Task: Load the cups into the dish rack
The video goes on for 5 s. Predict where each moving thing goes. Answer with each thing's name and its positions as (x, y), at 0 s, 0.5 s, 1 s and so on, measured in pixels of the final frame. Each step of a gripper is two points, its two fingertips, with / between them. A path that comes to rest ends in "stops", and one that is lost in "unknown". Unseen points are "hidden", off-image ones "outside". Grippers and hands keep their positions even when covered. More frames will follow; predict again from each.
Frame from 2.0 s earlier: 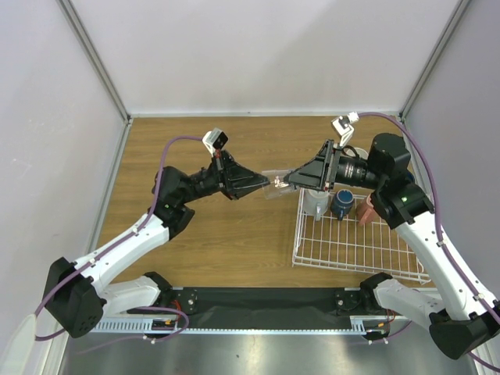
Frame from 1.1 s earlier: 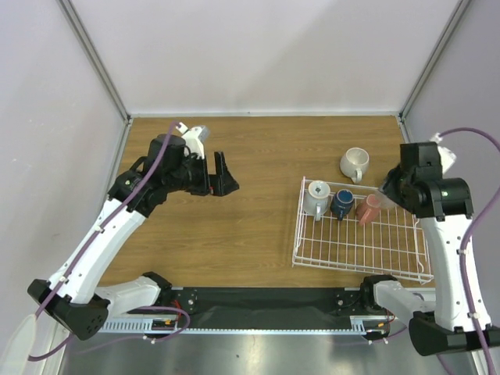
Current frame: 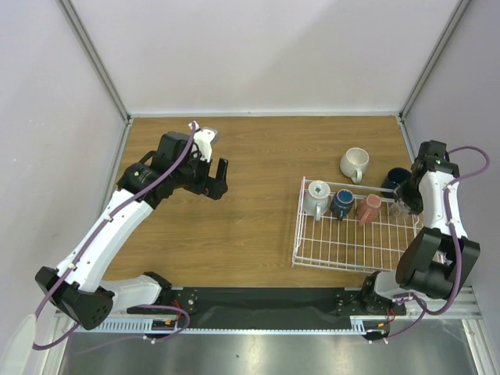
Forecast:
large dark blue mug: (398, 182) (398, 182) (398, 182) (398, 182) (398, 182) (398, 182) (392, 174) (357, 124) (297, 162) (259, 190) (256, 201)
robot's left gripper: (200, 178)/(226, 188) (198, 178)/(225, 188) (195, 180)/(221, 190) (192, 182)/(219, 192) (190, 181)/(217, 191) (188, 184)/(215, 194) (189, 182)/(217, 191) (190, 180)/(217, 190) (168, 179)/(199, 183) stops
robot's right gripper: (400, 202)/(411, 212) (397, 203)/(407, 212) (390, 200)/(407, 215) (403, 159)/(417, 169) (391, 165)/(402, 172) (387, 175)/(391, 178) (390, 167)/(391, 167) (335, 113)/(336, 114) (263, 170)/(264, 170) (246, 190)/(247, 190) (246, 203)/(247, 202)

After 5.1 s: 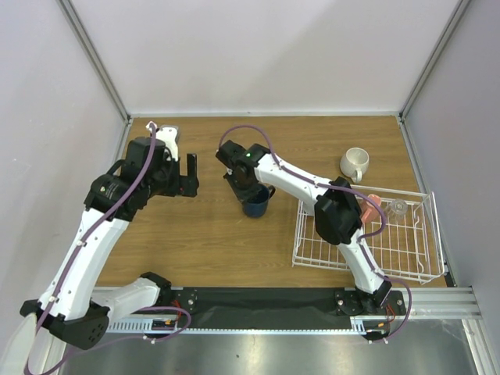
large dark blue mug: (256, 202) (255, 203) (255, 203) (255, 203) (255, 203) (250, 196) (256, 139) (266, 115) (270, 126) (269, 133) (270, 139)
robot's left gripper: (166, 180)/(197, 183) (166, 184)/(196, 186) (206, 200)/(228, 194) (223, 206)/(246, 196) (230, 207)/(245, 201) (238, 201)/(238, 201) (245, 134)/(245, 134) (260, 110)/(260, 110) (256, 117)/(256, 117) (260, 121)/(260, 121) (258, 125)/(258, 125)
robot's right gripper: (244, 203)/(247, 202) (239, 204)/(254, 197) (310, 155)/(332, 160) (330, 167)/(351, 174) (341, 168)/(363, 176) (340, 169)/(361, 178) (330, 140)/(351, 153) (301, 116)/(304, 141) (295, 108)/(293, 137) (278, 128)/(278, 150) (274, 149)/(274, 153)

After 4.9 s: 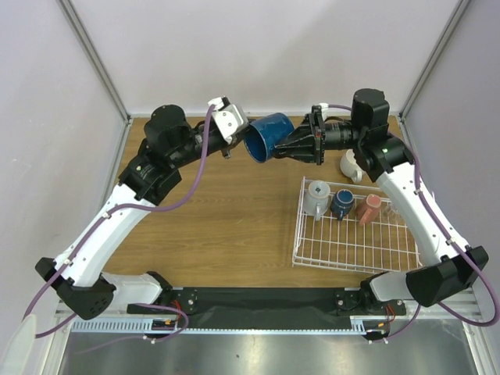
large dark blue mug: (270, 138) (273, 150) (339, 162) (366, 201) (383, 230) (390, 244) (392, 247) (392, 245) (395, 243) stops
robot's left gripper: (258, 124)/(258, 124) (247, 117)/(265, 146) (181, 125)/(215, 141) (170, 148)/(202, 161) (166, 156)/(198, 170) (175, 156)/(206, 170) (172, 157)/(203, 172) (169, 158)/(200, 172) (169, 160)/(200, 174) (171, 161)/(202, 175) (168, 169)/(198, 180)
robot's right gripper: (274, 147)/(274, 153) (277, 159)/(278, 163) (331, 172)/(333, 176) (359, 211)/(361, 214) (375, 234)/(377, 237) (380, 249)/(382, 252) (380, 251)/(382, 254) (378, 248)/(382, 254) (376, 235)/(384, 248) (374, 188)/(384, 200) (363, 150)/(375, 158)

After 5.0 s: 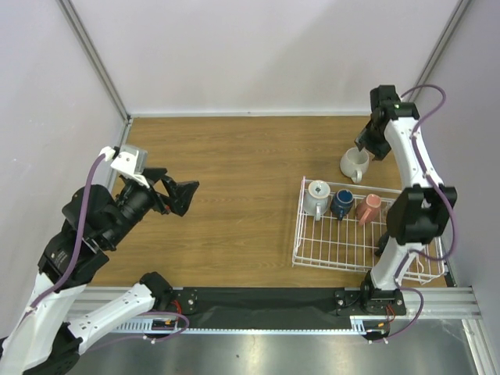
round cream speckled mug: (355, 164) (355, 164) (352, 161) (341, 143) (271, 163) (244, 202) (242, 216) (244, 224) stops
robot's left gripper: (169, 169)/(199, 180) (174, 174)/(202, 182) (189, 172)/(215, 180) (177, 165)/(204, 169) (161, 177)/(194, 172) (147, 183)/(181, 177) (139, 185)/(172, 178) (147, 185)/(179, 180) (150, 189)/(182, 182) (156, 194)/(184, 189) (213, 203)/(236, 205)
robot's right gripper: (363, 151)/(375, 159) (362, 157)/(374, 164) (363, 163)/(367, 166) (359, 154)/(359, 154) (280, 157)/(280, 157) (258, 200)/(258, 200) (257, 210)/(257, 210) (256, 217)/(257, 216) (253, 223)/(261, 219) (246, 202)/(268, 196) (306, 175)/(330, 179)

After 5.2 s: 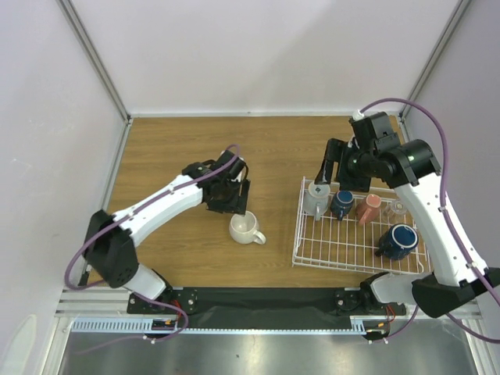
round cream speckled mug: (246, 227) (246, 227) (246, 225) (246, 192) (236, 158) (229, 144) (229, 135) (236, 138) (285, 163) (315, 188) (322, 211)
robot's left gripper: (223, 211)/(243, 214) (227, 225)/(240, 227) (233, 225)/(236, 225) (241, 187)/(245, 188) (220, 143)/(224, 144) (225, 127)/(229, 128) (222, 121)/(226, 122) (204, 120)/(230, 128) (162, 137)/(192, 143) (167, 156)/(196, 161) (170, 158)/(199, 165)
robot's right gripper: (317, 182)/(340, 187) (322, 186)/(345, 191) (316, 192)/(340, 198) (305, 186)/(326, 194) (279, 152)/(285, 172) (238, 150)/(238, 174) (232, 151)/(231, 160) (236, 151)/(236, 155) (289, 173)/(292, 175) (340, 203)/(344, 201) (339, 225)/(341, 222)

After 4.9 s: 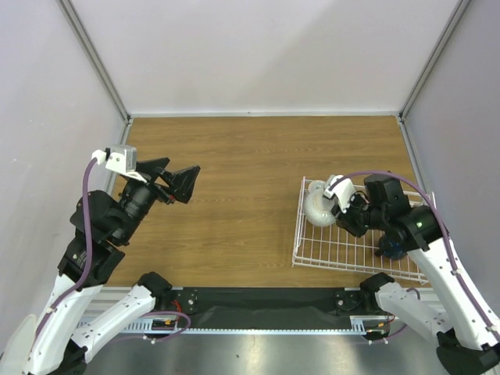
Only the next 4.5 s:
round cream speckled mug: (322, 209) (324, 224) (323, 232) stops
robot's left gripper: (170, 158)/(199, 164) (167, 162)/(196, 168) (162, 166)/(190, 170) (161, 167)/(189, 171) (158, 168)/(187, 171) (158, 168)/(186, 171) (162, 168)/(190, 171) (169, 169)/(196, 172) (178, 173)/(204, 175) (192, 187)/(212, 185)
robot's right gripper: (338, 223)/(340, 219) (340, 237)/(341, 234) (338, 243)/(339, 240) (333, 242)/(335, 238) (333, 243)/(335, 237) (332, 246)/(337, 232) (332, 251)/(340, 226) (338, 240)/(350, 215) (326, 198)/(350, 178) (322, 180)/(348, 183)

